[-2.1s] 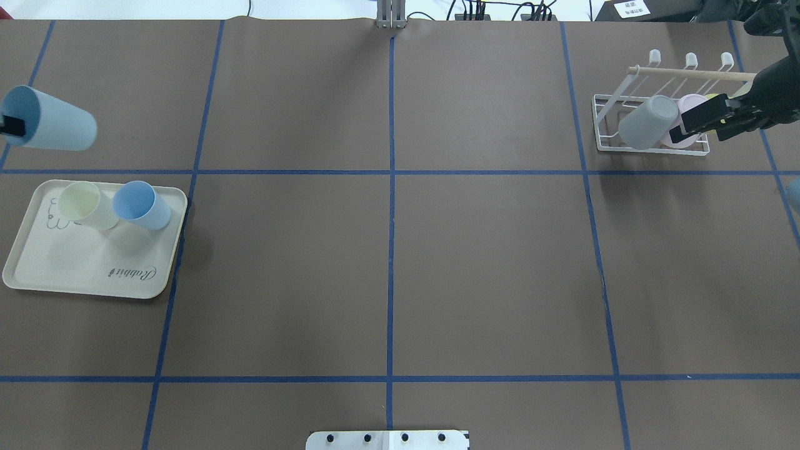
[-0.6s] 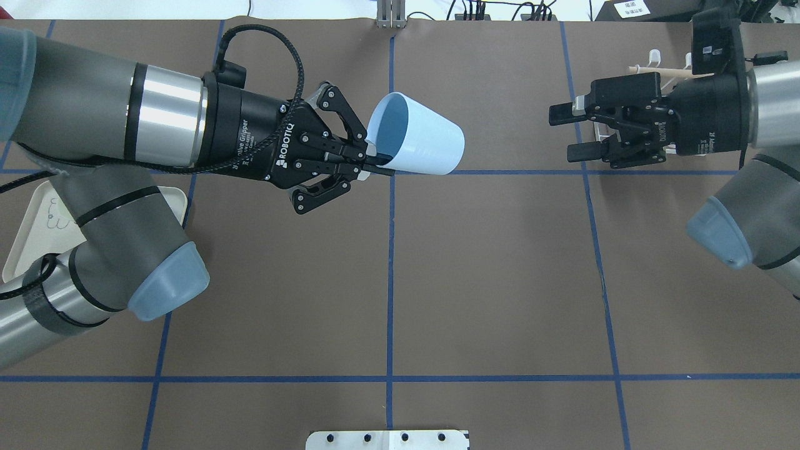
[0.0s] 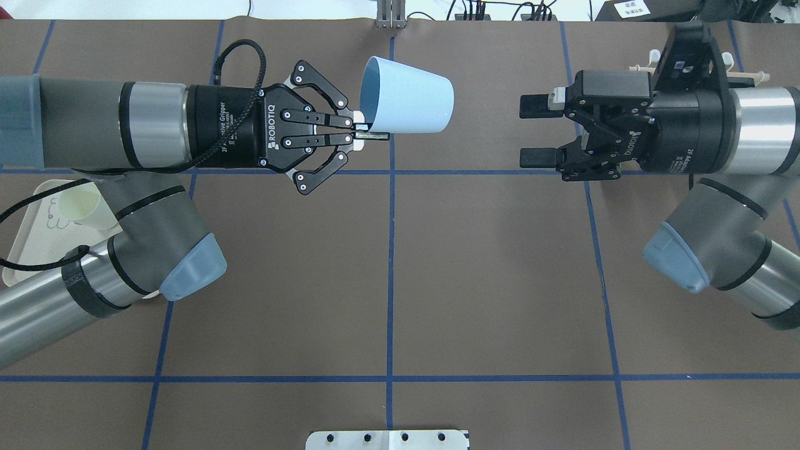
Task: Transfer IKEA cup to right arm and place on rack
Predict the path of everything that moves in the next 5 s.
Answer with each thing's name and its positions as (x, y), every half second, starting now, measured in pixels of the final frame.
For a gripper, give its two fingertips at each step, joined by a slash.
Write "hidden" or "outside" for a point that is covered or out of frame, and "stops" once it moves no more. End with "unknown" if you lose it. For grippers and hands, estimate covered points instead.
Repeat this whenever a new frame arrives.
light blue cup: (406, 96) (391, 88) (394, 91) (401, 92) (405, 95) (409, 102) (411, 104) (410, 105) (412, 105) (415, 105) (446, 103)
robot's left gripper: (389, 132)/(389, 130) (375, 122)/(374, 120) (378, 127)/(378, 125) (383, 128)/(383, 126) (387, 131)/(387, 129) (391, 138)/(391, 136) (392, 142)/(392, 139) (392, 142)/(391, 140) (391, 154)/(389, 129) (363, 180)/(358, 97) (287, 170)/(291, 91)
robot's right gripper: (518, 110)/(519, 156) (487, 110)/(484, 157) (469, 92)/(465, 141) (450, 81)/(445, 132) (440, 73)/(436, 125) (436, 66)/(431, 119) (432, 70)/(427, 122) (428, 75)/(424, 122) (427, 82)/(423, 121) (431, 82)/(427, 120) (450, 90)/(453, 116)

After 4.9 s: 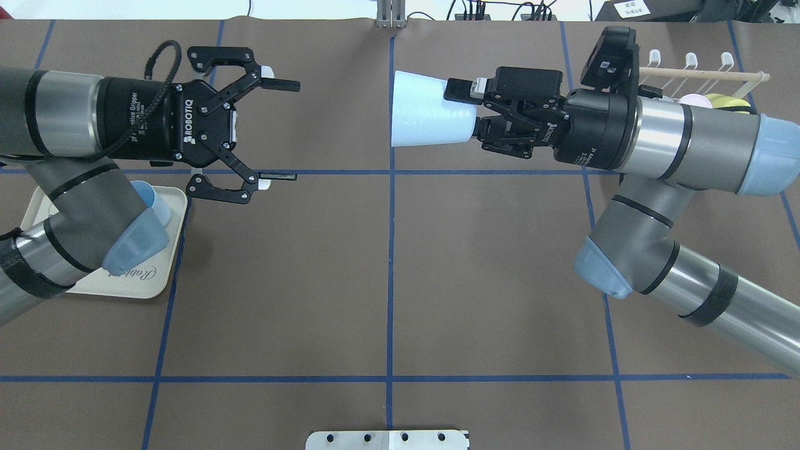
light blue cup: (432, 110) (498, 74) (563, 38) (626, 8) (674, 4) (676, 18) (666, 29) (658, 38) (653, 48) (649, 59) (644, 69)
robot's left gripper: (300, 173)/(302, 91) (243, 157)/(257, 97) (178, 115)/(201, 67) (118, 87)/(152, 52) (99, 91)/(136, 61) (99, 92)/(137, 62) (99, 92)/(137, 61) (99, 92)/(137, 62) (84, 106)/(124, 80) (31, 151)/(76, 136) (10, 200)/(57, 187)
robot's right gripper: (446, 89)/(447, 118) (472, 63)/(489, 81) (545, 10)/(574, 21) outside outside (667, 4)/(703, 0) (657, 16)/(692, 12) (649, 28)/(683, 24) (642, 38)/(676, 33) (638, 40)/(684, 34) (638, 28)/(685, 21)

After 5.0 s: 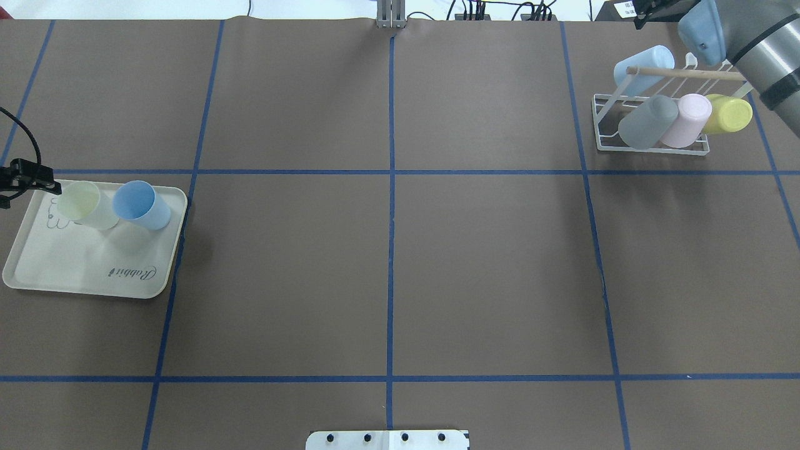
cream white cup: (89, 205) (86, 208) (84, 211) (54, 185) (52, 151) (106, 128) (204, 143) (308, 161) (345, 130) (345, 103) (333, 83)
robot's left gripper: (11, 202)/(59, 190) (28, 219)/(73, 208) (58, 217)/(64, 215) (28, 191)/(30, 190) (21, 158)/(22, 157) (72, 128)/(74, 127) (173, 162)/(175, 161) (278, 175)/(279, 173) (320, 156)/(321, 153) (320, 134)/(321, 131) (309, 118)/(309, 115)
robot's right gripper: (638, 27)/(685, 20) (637, 24)/(684, 18) (639, 27)/(687, 21) (639, 24)/(686, 20) (638, 24)/(687, 26) (619, 38)/(669, 50) (549, 60)/(594, 83) (490, 90)/(529, 115) (435, 119)/(466, 146) (426, 116)/(451, 144) (411, 124)/(428, 151)

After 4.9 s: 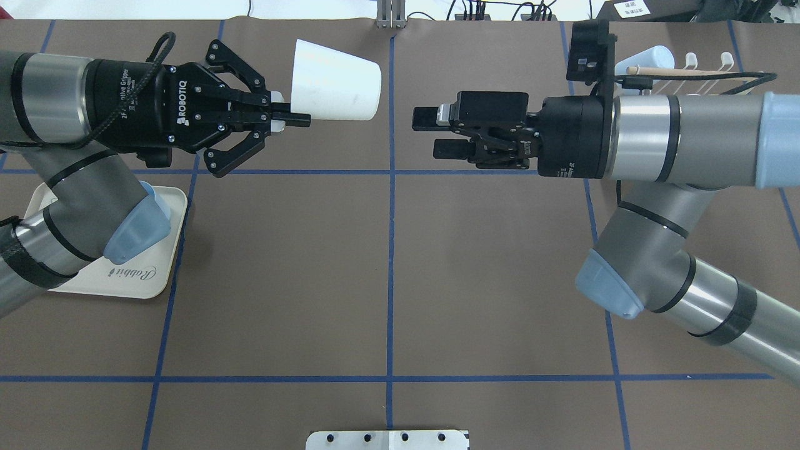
cream white cup: (335, 82) (325, 85) (323, 85) (323, 89) (324, 92) (326, 93) (327, 94) (326, 94) (331, 93) (347, 89) (436, 61)
robot's left gripper: (312, 118)/(312, 115) (303, 121)/(303, 118) (300, 122)/(300, 119) (299, 125)/(299, 122) (302, 129)/(302, 126) (302, 130)/(302, 127) (304, 133)/(304, 130) (304, 134)/(304, 129) (294, 161)/(295, 105) (245, 171)/(243, 84) (218, 173)/(221, 105)
robot's right gripper: (414, 121)/(434, 147) (386, 117)/(397, 152) (356, 84)/(365, 129) (352, 77)/(360, 124) (347, 72)/(354, 120) (341, 71)/(349, 117) (342, 77)/(348, 118) (342, 79)/(346, 116) (341, 79)/(346, 115) (365, 74)/(367, 111) (437, 65)/(446, 92)

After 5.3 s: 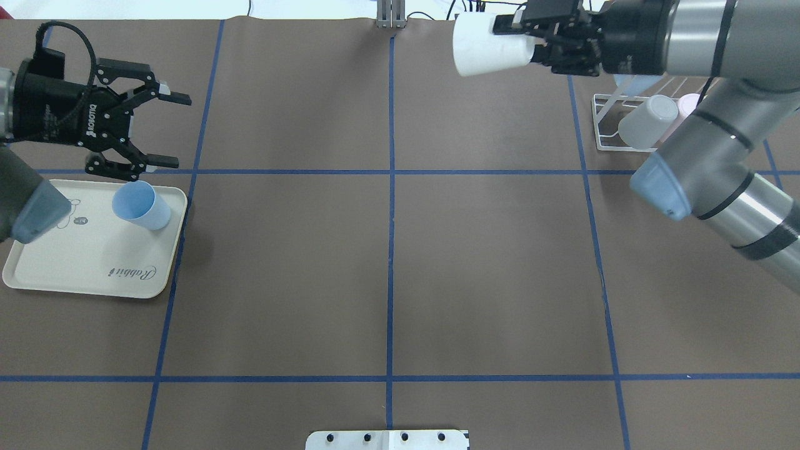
cream white cup: (492, 44) (592, 15) (681, 2) (733, 1) (725, 4) (710, 13) (703, 23) (701, 27) (703, 30) (705, 35) (706, 41)
robot's left gripper: (182, 159)/(192, 102) (128, 126)/(149, 76) (118, 127)/(146, 84) (115, 127)/(145, 85) (115, 126)/(144, 84) (110, 128)/(138, 86) stops
robot's right gripper: (495, 28)/(512, 53) outside/(621, 4) outside outside outside (699, 7)/(735, 4) (693, 16)/(728, 14) (691, 20)/(726, 18) (691, 22)/(726, 20) (694, 27)/(729, 25) (695, 33)/(730, 31)

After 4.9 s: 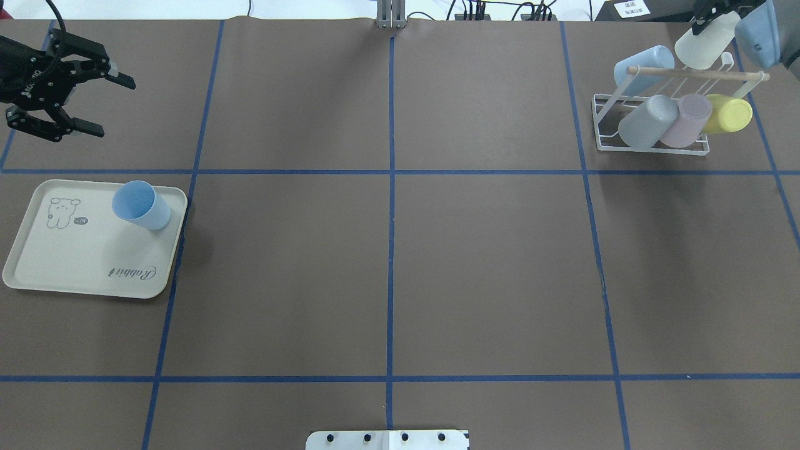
cream white cup: (706, 40) (704, 43) (703, 47) (700, 52) (697, 58) (689, 64) (680, 70) stops
robot's left gripper: (105, 130)/(133, 86) (105, 129)/(134, 85) (105, 129)/(134, 84) (104, 129)/(135, 82) (105, 129)/(136, 83) (105, 130)/(136, 83) (104, 132)/(135, 86) (79, 159)/(113, 120) (60, 175)/(99, 147) (65, 195)/(111, 178) (78, 220)/(123, 208)
robot's right gripper: (696, 32)/(730, 30) (694, 35)/(728, 34) (692, 39)/(726, 38) (690, 43)/(724, 42) (684, 50)/(718, 49) (676, 52)/(713, 50) (666, 43)/(712, 41) (653, 15)/(700, 12) (658, 14)/(706, 11) (671, 32)/(719, 29) (677, 51)/(725, 48)

